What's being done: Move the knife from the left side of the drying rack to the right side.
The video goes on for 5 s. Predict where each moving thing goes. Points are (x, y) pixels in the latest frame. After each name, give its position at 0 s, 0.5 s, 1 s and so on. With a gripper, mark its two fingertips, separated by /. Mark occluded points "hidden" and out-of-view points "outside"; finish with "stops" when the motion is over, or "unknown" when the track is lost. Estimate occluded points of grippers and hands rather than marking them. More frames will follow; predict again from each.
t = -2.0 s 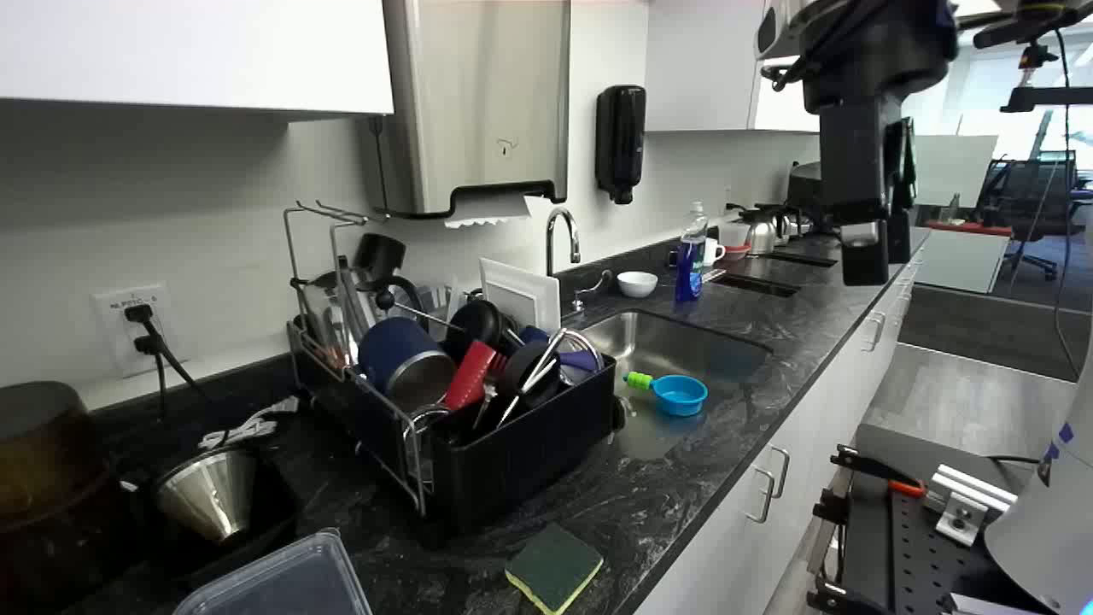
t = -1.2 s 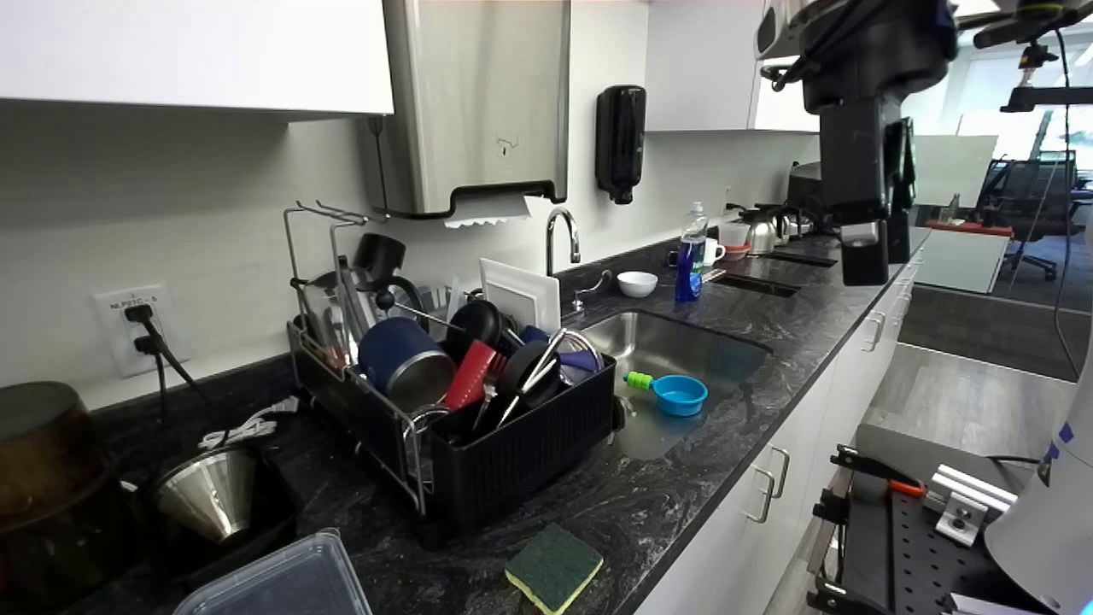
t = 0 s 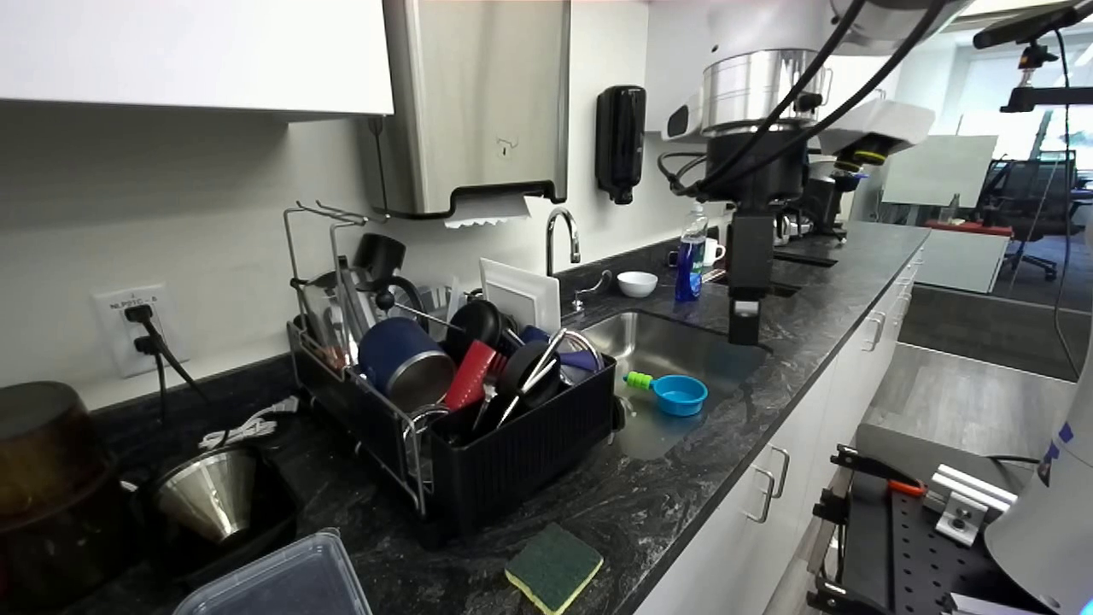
gripper: (736, 319)/(739, 342) (692, 309)/(714, 337) (661, 285)/(708, 308) (647, 294)/(697, 314) (650, 300)/(705, 321) (636, 333)/(704, 356) (595, 319)/(661, 346) (572, 272)/(637, 308) (583, 276)/(652, 313) (585, 287)/(652, 322) (584, 288)/(651, 323)

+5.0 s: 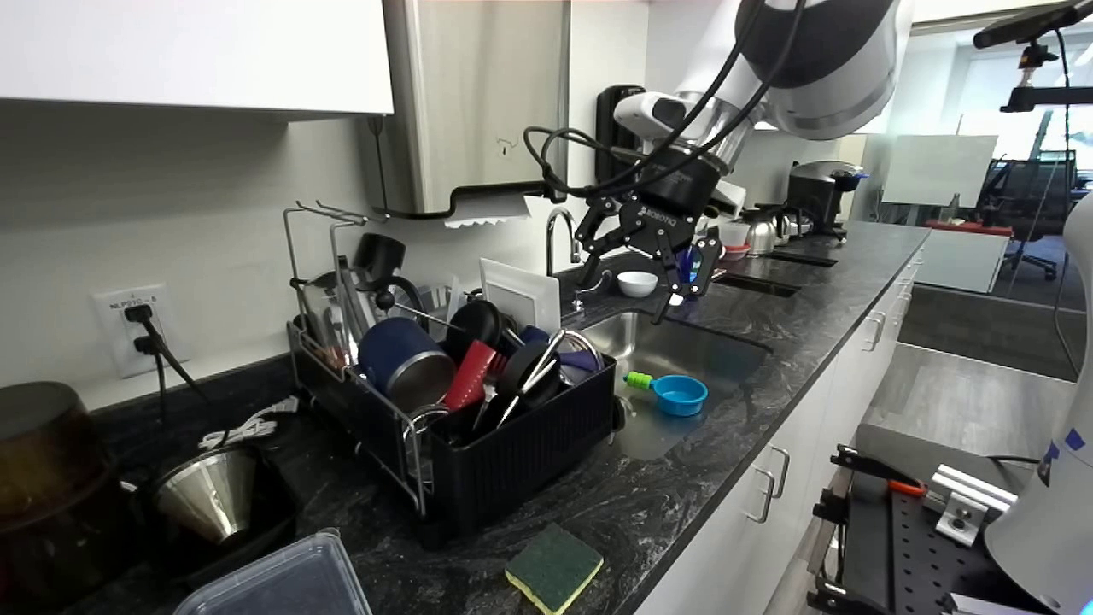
gripper: (584, 288)/(651, 323) (577, 288)/(647, 326) (562, 279)/(632, 325) (554, 291)/(621, 340) (536, 276)/(603, 328) (546, 312)/(611, 357) (544, 318)/(609, 362) stops

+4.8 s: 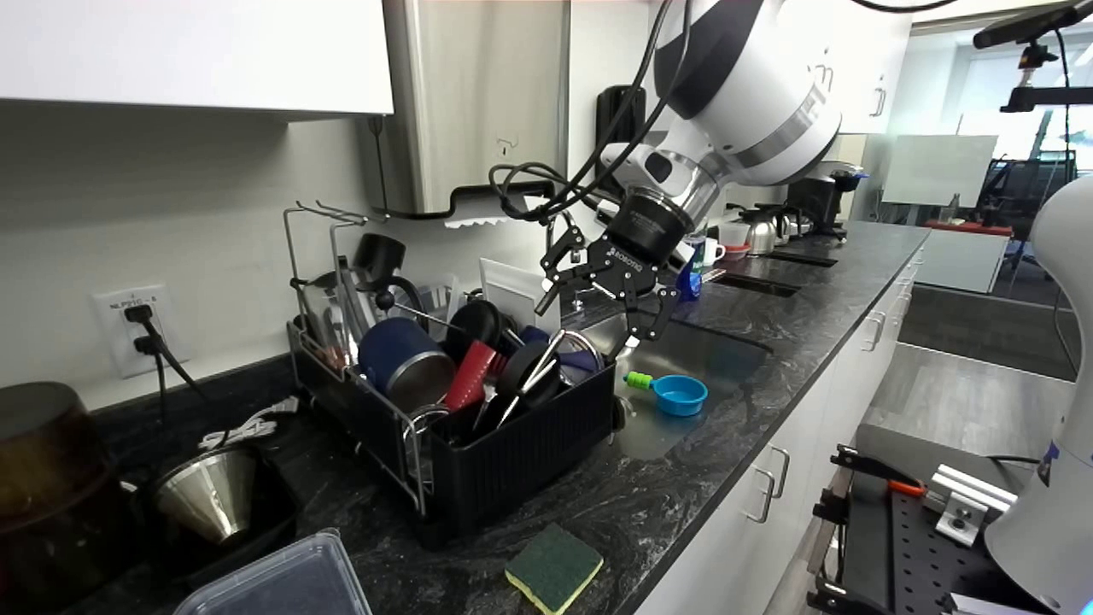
steel knife: (517, 398) (517, 398) (516, 398) (511, 395) (506, 395) (501, 395) (488, 392) (475, 374) (467, 348) (463, 326) (466, 317)
gripper: (543, 318)/(607, 361) (549, 335)/(585, 360) (556, 340)/(564, 346) (549, 337)/(557, 342) (541, 336)/(550, 342) (534, 338)/(543, 343) (503, 336)/(513, 340) (479, 333)/(490, 336) (468, 302)/(479, 305) (465, 280)/(476, 282) (475, 263)/(486, 266)

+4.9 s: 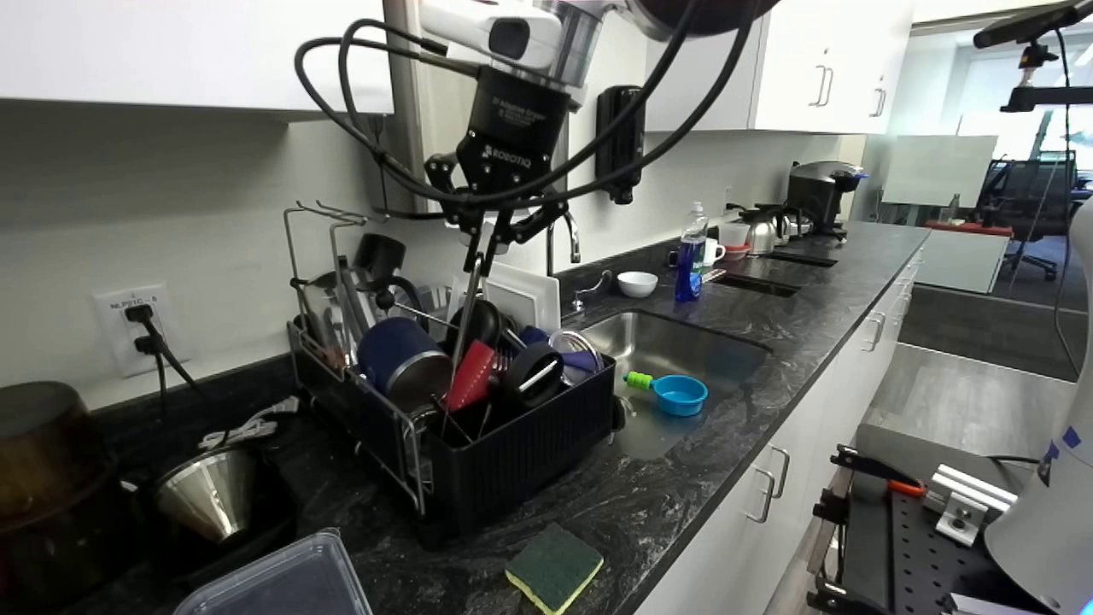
steel knife: (463, 319) (473, 309) (484, 300) (488, 265) (488, 215) (512, 216) (516, 222) (517, 221) (538, 206) (576, 194) (607, 211)
gripper: (468, 267)/(479, 270) (498, 252)/(508, 254) (507, 225)/(516, 228) (508, 189)/(515, 193) (522, 135)/(529, 140) (555, 139)/(561, 143) (556, 139)/(561, 143) (556, 139)/(561, 143) (572, 125)/(576, 129) (609, 107)/(612, 111) (631, 128)/(633, 131)

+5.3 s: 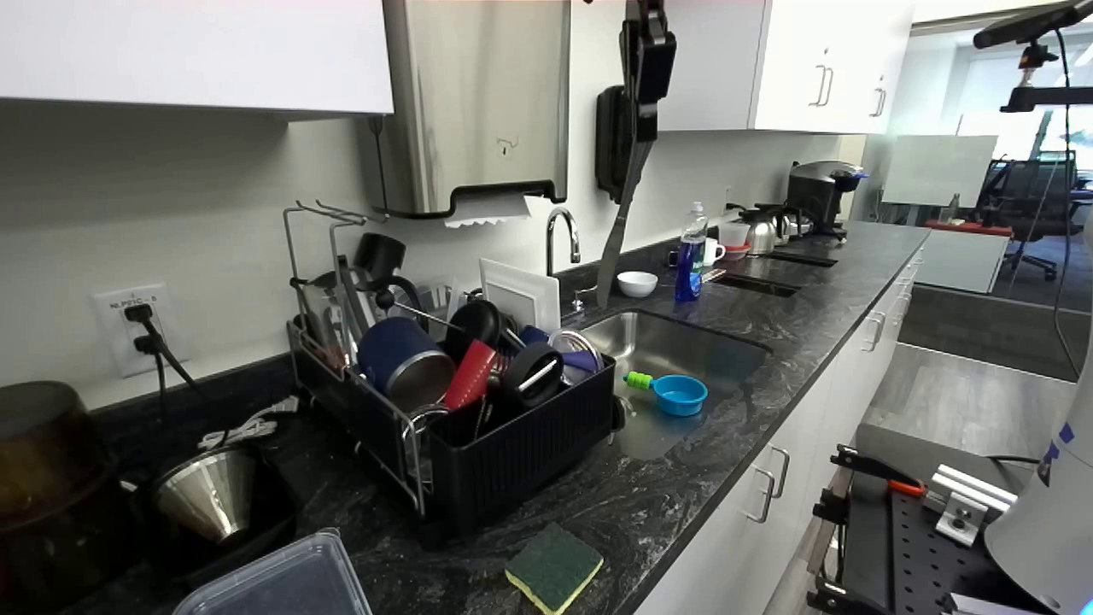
steel knife: (622, 220) (621, 239) (619, 257) (612, 269) (603, 262) (606, 262) (612, 274) (613, 280) (615, 289) (615, 302) (615, 313)
gripper: (640, 137)/(642, 140) (639, 153)/(642, 155) (632, 173)/(634, 175) (621, 193)/(624, 196) (610, 180)/(614, 183) (616, 182)/(619, 184) (619, 193)/(623, 195) (622, 198)/(626, 200) (621, 206)/(626, 209) (624, 220)/(628, 222) (629, 235)/(633, 237)

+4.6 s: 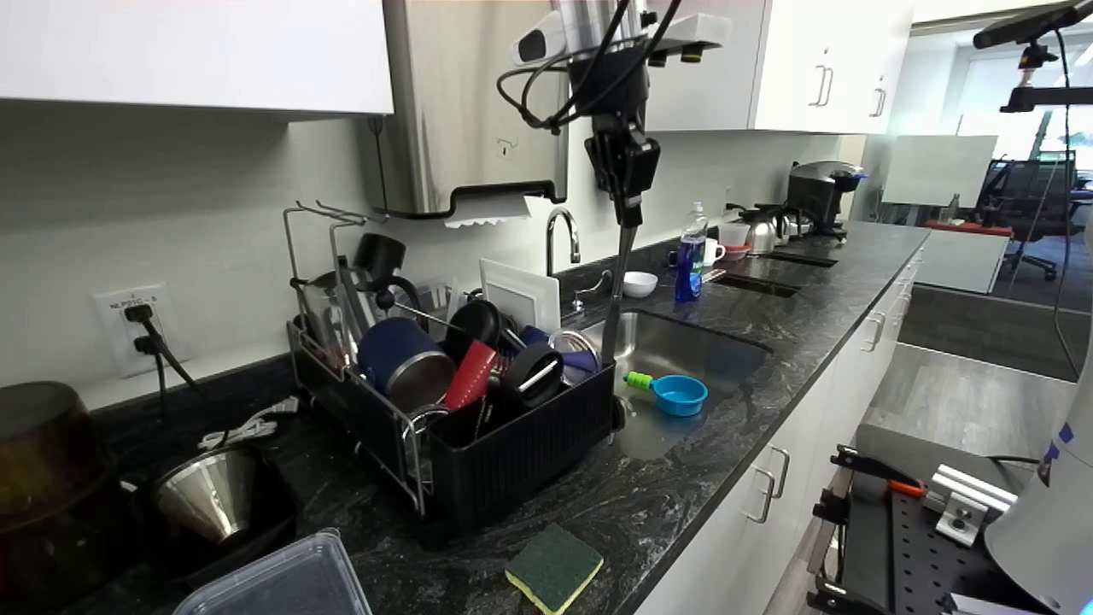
steel knife: (615, 304) (616, 315) (616, 325) (616, 333) (615, 339) (613, 346) stops
gripper: (625, 223)/(629, 225) (630, 238)/(635, 240) (634, 250)/(638, 252) (631, 258)/(636, 261) (629, 274)/(634, 277) (627, 283)/(631, 287) (634, 300)/(651, 312) (625, 289)/(657, 316) (618, 235)/(639, 264) (635, 192)/(640, 219) (662, 170)/(645, 190)

